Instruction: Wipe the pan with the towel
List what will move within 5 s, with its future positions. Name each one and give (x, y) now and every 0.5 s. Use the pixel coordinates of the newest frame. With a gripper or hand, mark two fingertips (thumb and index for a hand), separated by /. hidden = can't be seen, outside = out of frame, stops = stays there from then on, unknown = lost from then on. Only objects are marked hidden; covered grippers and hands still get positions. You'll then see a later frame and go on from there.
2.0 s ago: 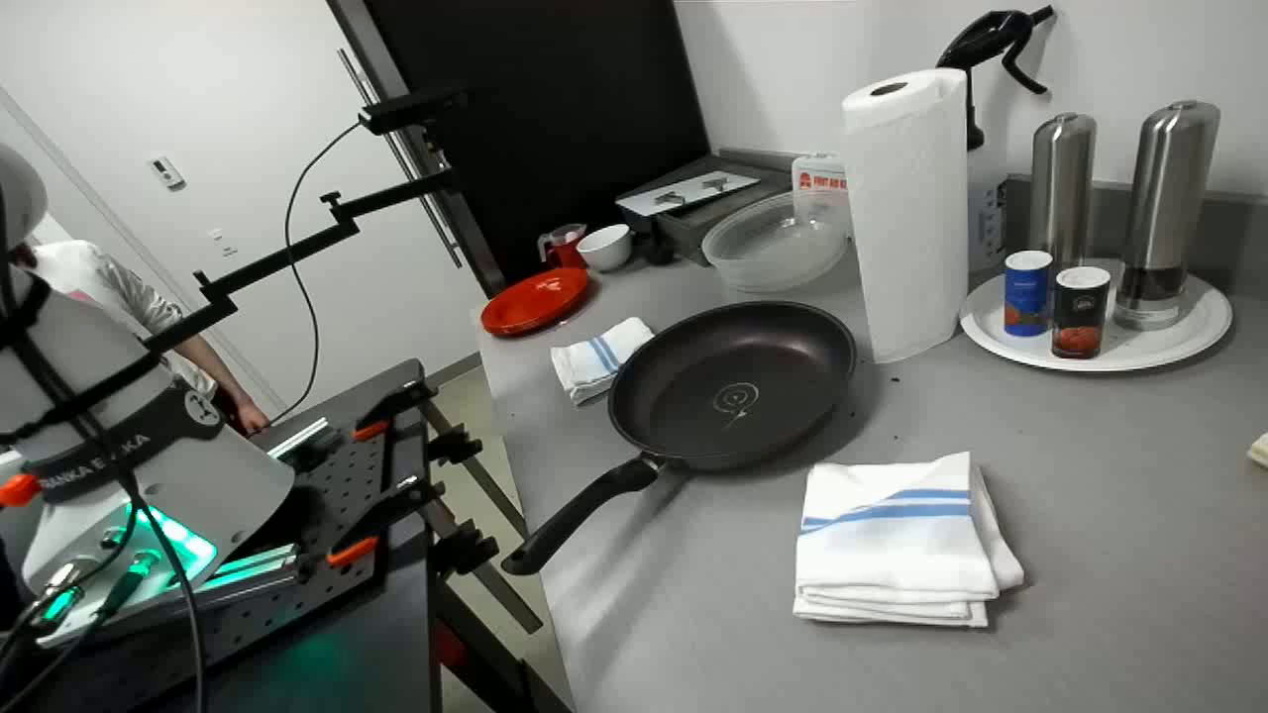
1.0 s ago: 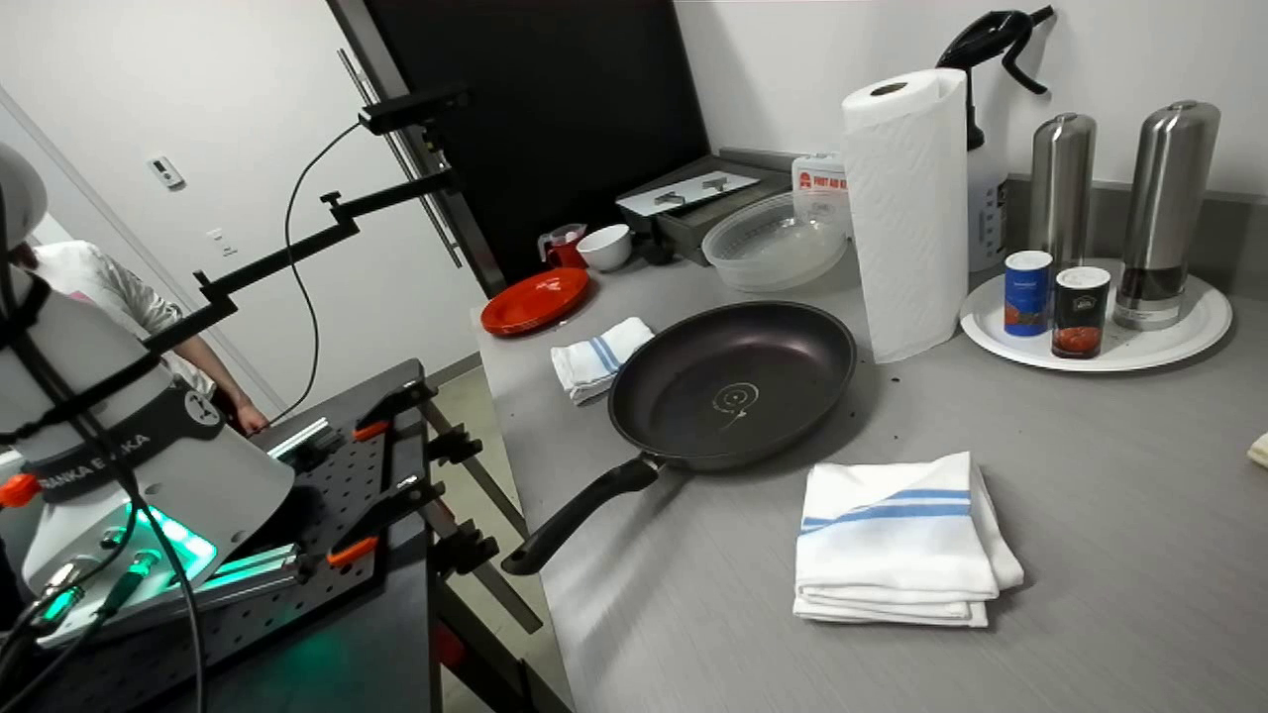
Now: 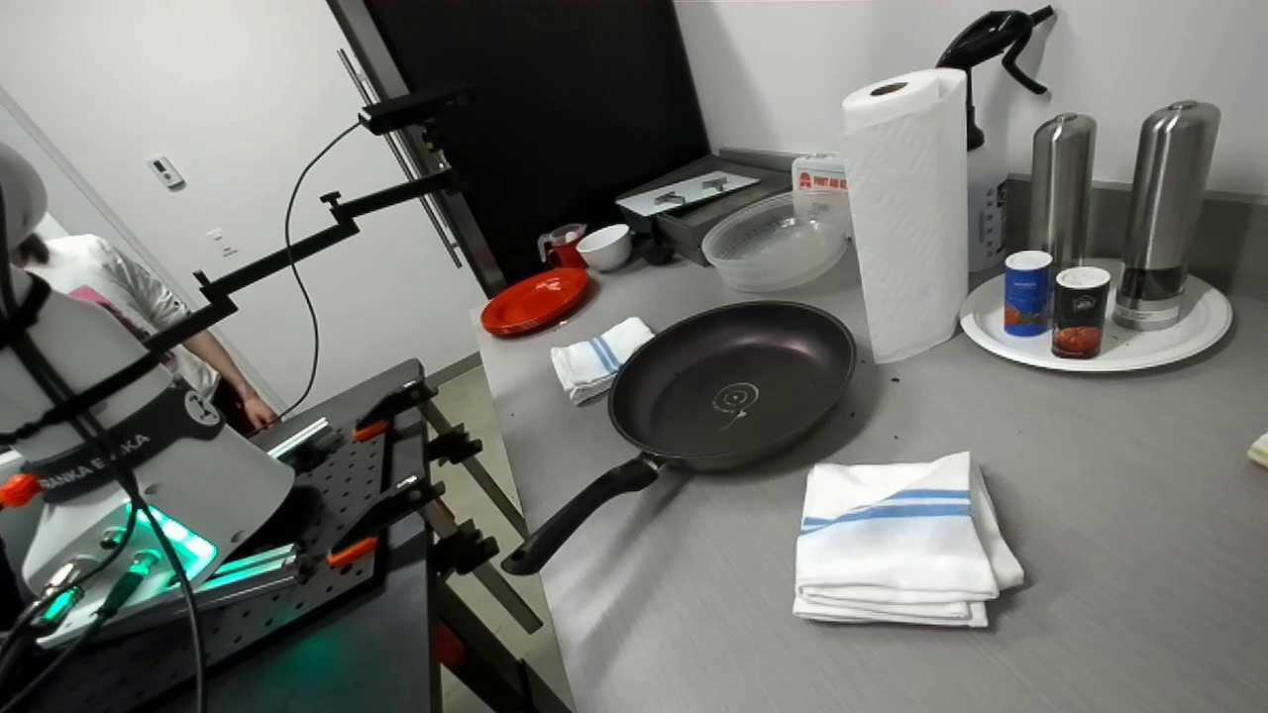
human hand: (258, 428)/(277, 424) (291, 408)/(301, 410) (279, 416)/(293, 416) (275, 417)/(289, 417) (271, 418)/(285, 418) (270, 418)/(284, 420) (265, 417)/(280, 420) (259, 417)/(275, 420) (255, 418)/(270, 421) stops
gripper: outside outside outside outside/(505, 24) (559, 89)/(573, 89) (603, 174)/(635, 153) (641, 272)/(680, 234) (700, 359)/(736, 306) (732, 430)/(764, 364) (766, 467)/(786, 397) (792, 506)/(805, 433)

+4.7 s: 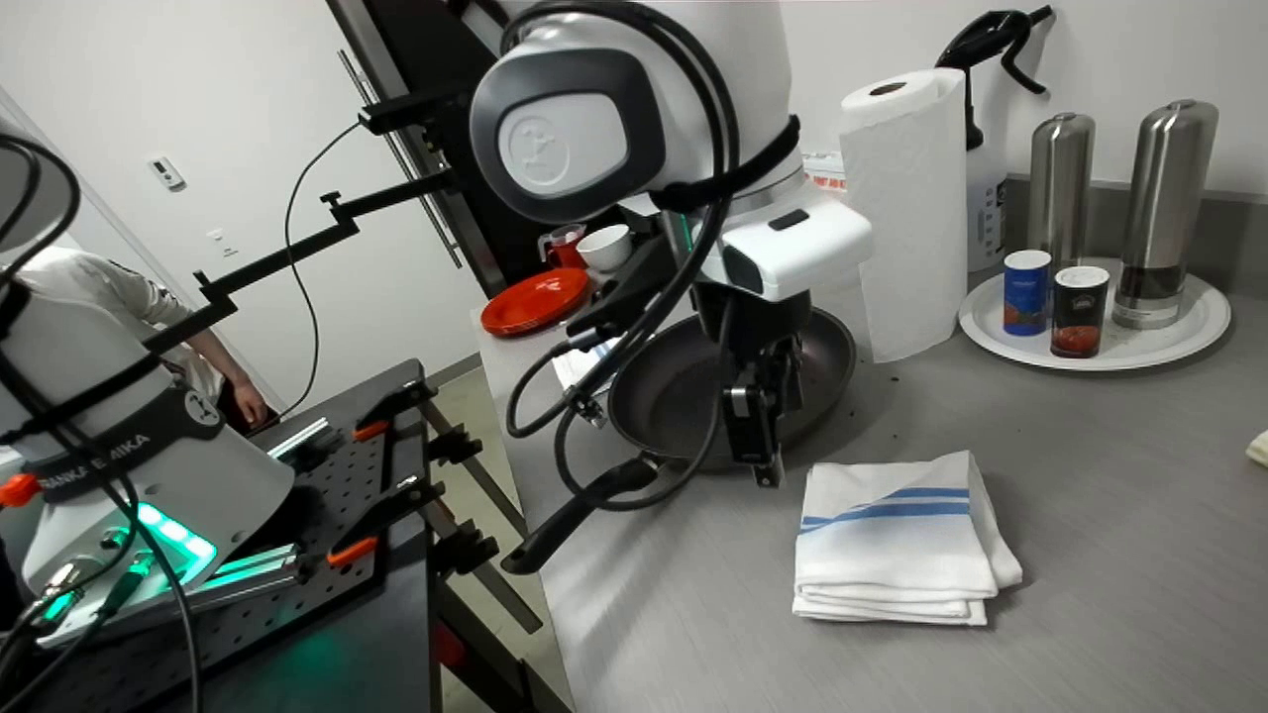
white towel with blue stripes: (901, 543) (901, 543) (901, 543) (901, 543) (901, 543) (902, 543) (903, 544) (905, 539) (911, 521) (926, 452) (952, 324)
gripper: (775, 485)/(792, 413) (800, 509)/(811, 437) (828, 530)/(834, 458) (844, 564)/(849, 488) (859, 571)/(861, 495) (866, 571)/(867, 506) (870, 551)/(871, 531) (870, 544)/(870, 537) (871, 515)/(871, 509) (900, 479)/(899, 473) (977, 349)/(974, 343)

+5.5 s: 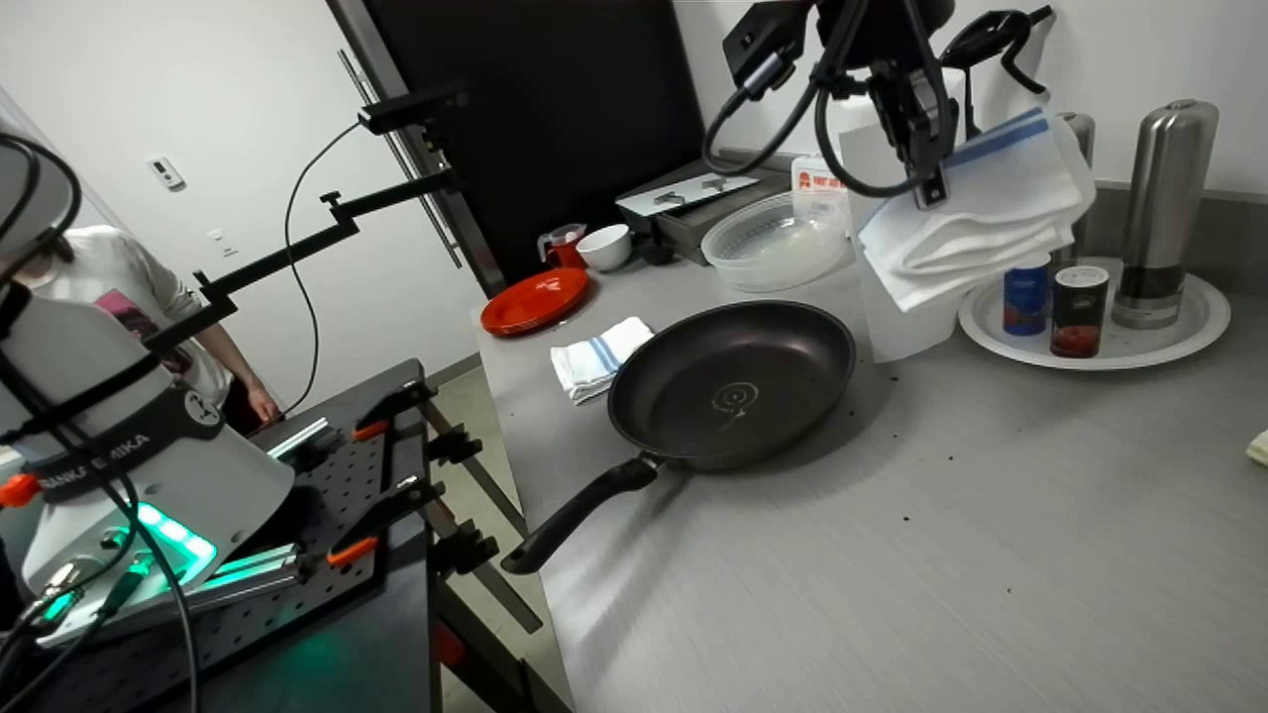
white towel with blue stripes: (977, 206) (870, 199) (779, 235) (727, 278) (709, 323) (716, 349) (736, 375) (765, 386) (780, 395) (778, 403) (769, 409)
gripper: (937, 206)/(934, 202) (841, 190)/(839, 187) (754, 222)/(752, 219) (704, 271)/(703, 269) (689, 309)/(687, 307) (692, 343)/(690, 340) (714, 366)/(712, 364) (747, 376)/(745, 374) (764, 394)/(762, 392) (764, 406)/(762, 404) (758, 421)/(756, 418)

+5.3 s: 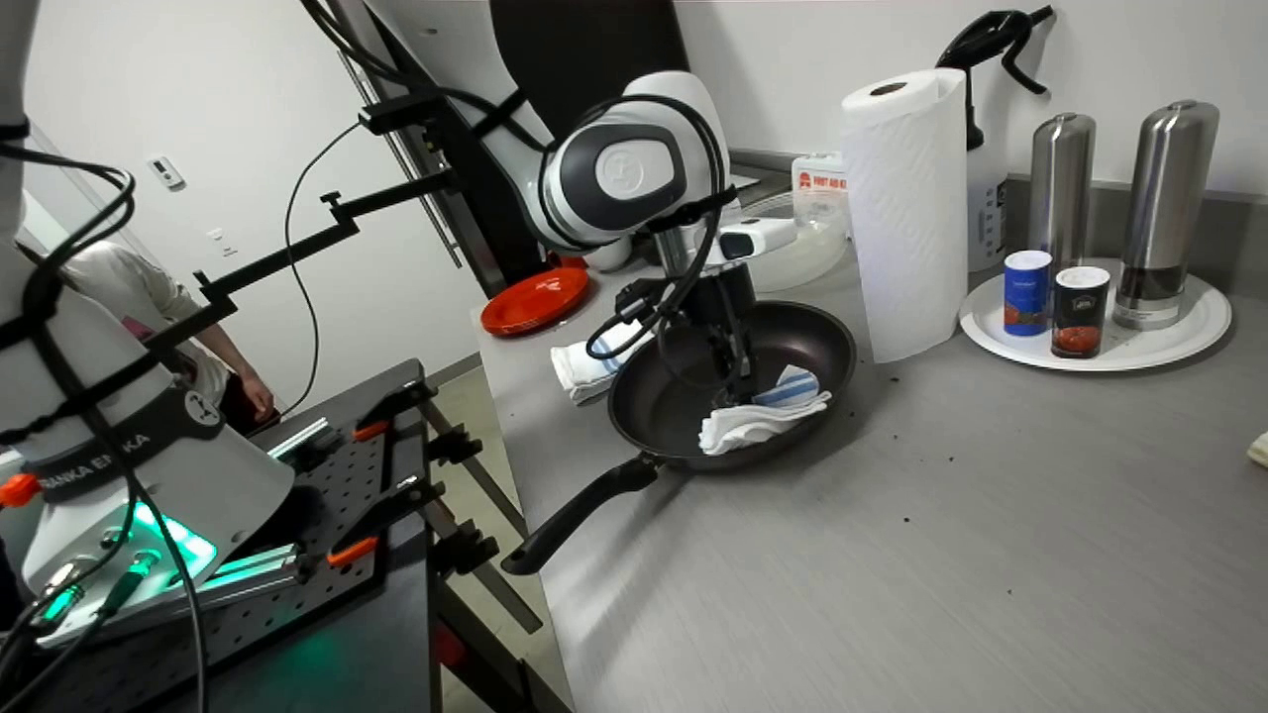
white towel with blue stripes: (765, 412) (747, 413) (724, 407) (701, 393) (691, 378) (694, 358) (714, 324) (747, 273) (774, 252) (787, 314) (799, 375)
gripper: (753, 430)/(751, 427) (733, 433)/(731, 430) (704, 416)/(703, 414) (682, 394)/(681, 391) (670, 376)/(670, 373) (676, 357)/(676, 353) (690, 320)/(690, 317) (721, 277)/(719, 274) (753, 214)/(749, 212) (779, 258)/(775, 255) (777, 338)/(774, 333)

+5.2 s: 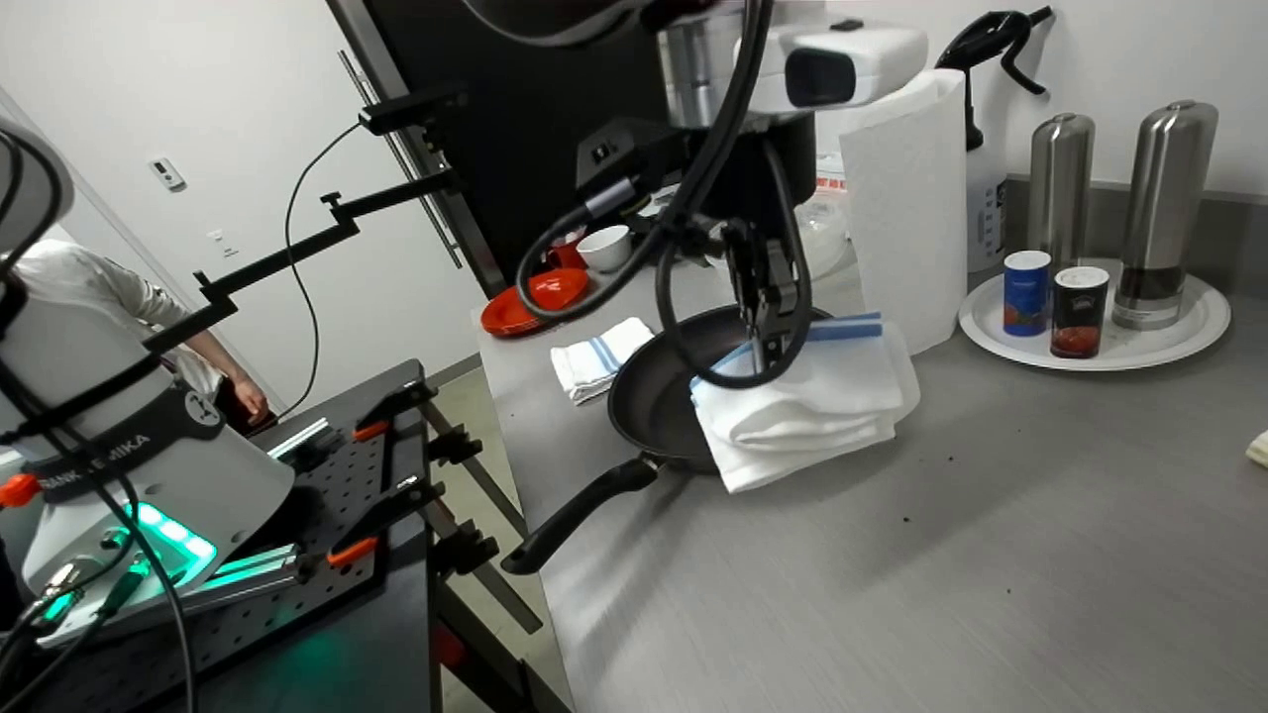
white towel with blue stripes: (804, 400) (791, 463) (778, 526) (796, 538) (807, 545) (816, 552) (825, 559) stops
gripper: (773, 376)/(770, 371) (755, 471)/(753, 464) (749, 504)/(747, 497) (771, 514)/(770, 507) (779, 523)/(777, 516) (782, 536)/(780, 526) (788, 552)/(782, 498) (807, 540)/(793, 462) (838, 428)/(814, 361) (797, 284)/(768, 237) (697, 137)/(669, 117)

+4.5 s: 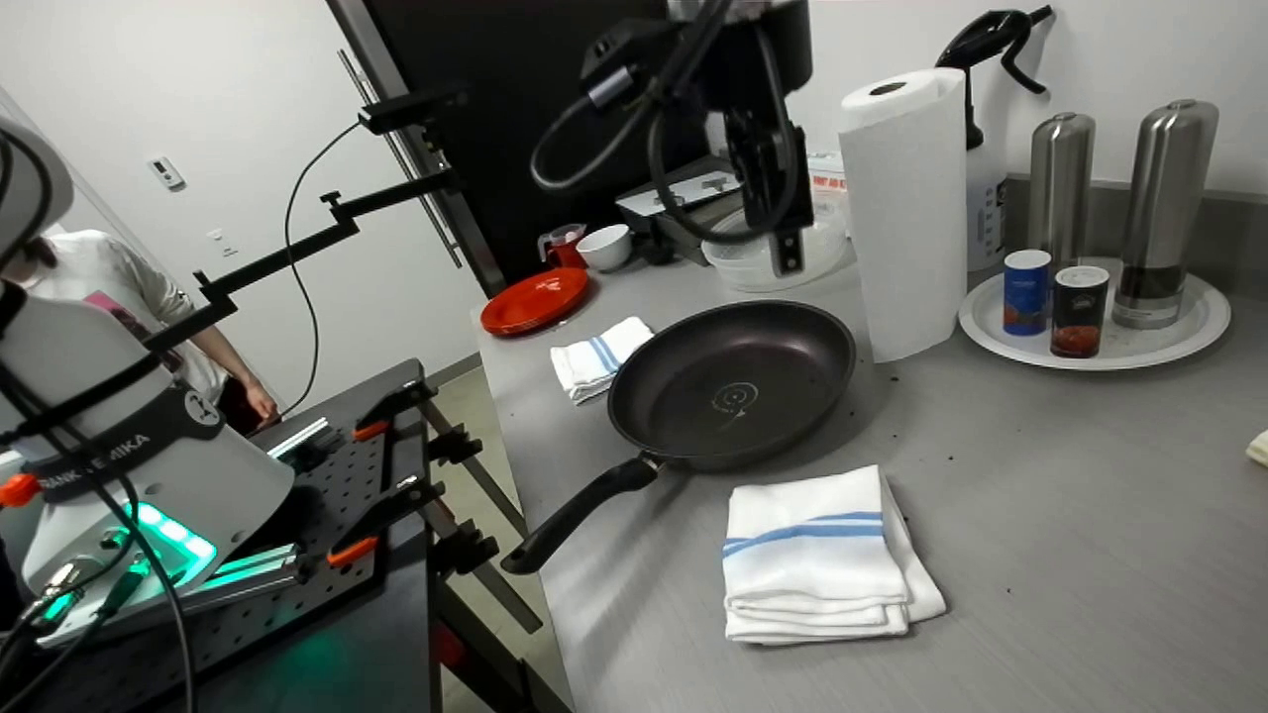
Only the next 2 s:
gripper: (791, 274)/(762, 228) (689, 130)/(662, 111) (567, 92)/(553, 80) (491, 130)/(483, 118) (469, 153)/(462, 139)

